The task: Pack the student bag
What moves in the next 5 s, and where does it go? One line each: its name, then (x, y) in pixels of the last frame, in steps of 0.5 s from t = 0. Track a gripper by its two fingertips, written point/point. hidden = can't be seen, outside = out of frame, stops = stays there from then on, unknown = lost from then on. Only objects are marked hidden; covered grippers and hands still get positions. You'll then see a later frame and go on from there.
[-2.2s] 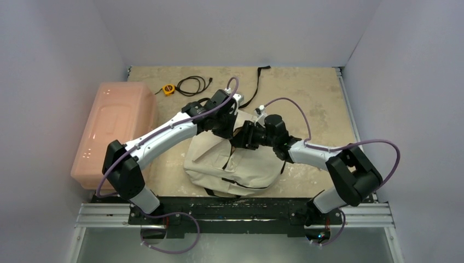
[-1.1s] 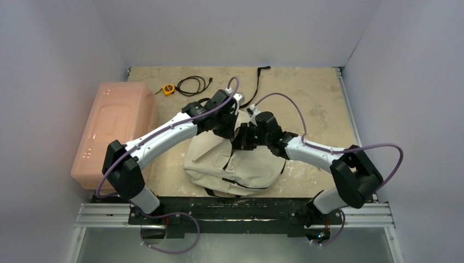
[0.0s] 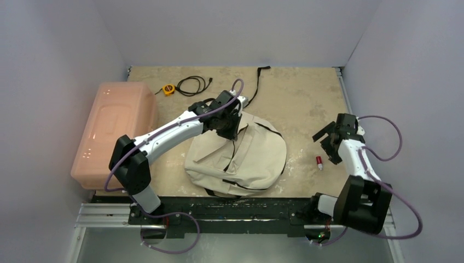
small red bottle with white cap: (319, 163) (319, 163) (314, 165) (313, 166) (312, 166) (309, 166) (302, 161) (272, 141) hidden hidden (230, 147)
robot's left gripper: (236, 140)/(236, 140) (239, 142)/(239, 142) (239, 142)/(239, 142) (239, 142)/(239, 142) (239, 142)/(239, 142) (239, 142)/(239, 142) (239, 142)/(239, 142) (239, 142)/(239, 142) (233, 139)/(233, 139) (228, 140)/(228, 140) (227, 139)/(227, 139)
robot's right gripper: (316, 141)/(329, 158) (310, 147)/(323, 160) (303, 150)/(316, 162) (307, 146)/(321, 161) (303, 156)/(316, 171) (302, 158)/(311, 167) (306, 163)/(307, 164) (272, 137)/(273, 138) (234, 143)/(235, 143) (225, 144)/(230, 144) (237, 142)/(242, 142)

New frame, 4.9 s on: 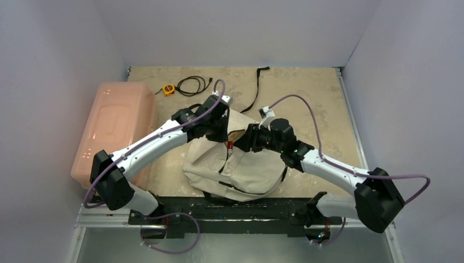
robot's left gripper: (227, 139)/(227, 139) (229, 141)/(229, 141) (233, 144)/(233, 144) (224, 148)/(237, 150) (189, 157)/(207, 157) (183, 173)/(199, 171) (188, 176)/(204, 174) (194, 179)/(208, 176) (204, 182)/(218, 175) stops
robot's right gripper: (234, 143)/(240, 142) (246, 132)/(259, 134) (250, 132)/(250, 132) (245, 132)/(256, 133) (229, 161)/(239, 145) (219, 183)/(217, 166) (220, 178)/(219, 172) (216, 172)/(216, 172) (217, 164)/(217, 164) (238, 133)/(238, 133) (248, 109)/(248, 109)

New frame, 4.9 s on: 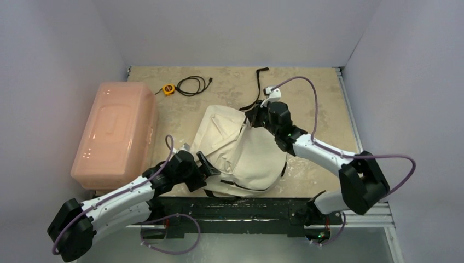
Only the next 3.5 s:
beige backpack: (238, 153) (240, 142) (240, 142) (241, 142) (241, 143) stops
robot's left gripper: (205, 184)/(218, 174) (197, 186)/(211, 177) (229, 149)/(245, 153) (233, 136)/(245, 140) (236, 146)/(236, 146) (235, 151)/(236, 151) (211, 139)/(228, 144) (160, 130)/(176, 139)
robot's right gripper: (246, 112)/(246, 112) (247, 95)/(247, 95) (246, 100)/(246, 100) (246, 99)/(246, 99) (244, 95)/(244, 95) (250, 81)/(252, 81) (264, 99)/(284, 97) (296, 101)/(319, 99)

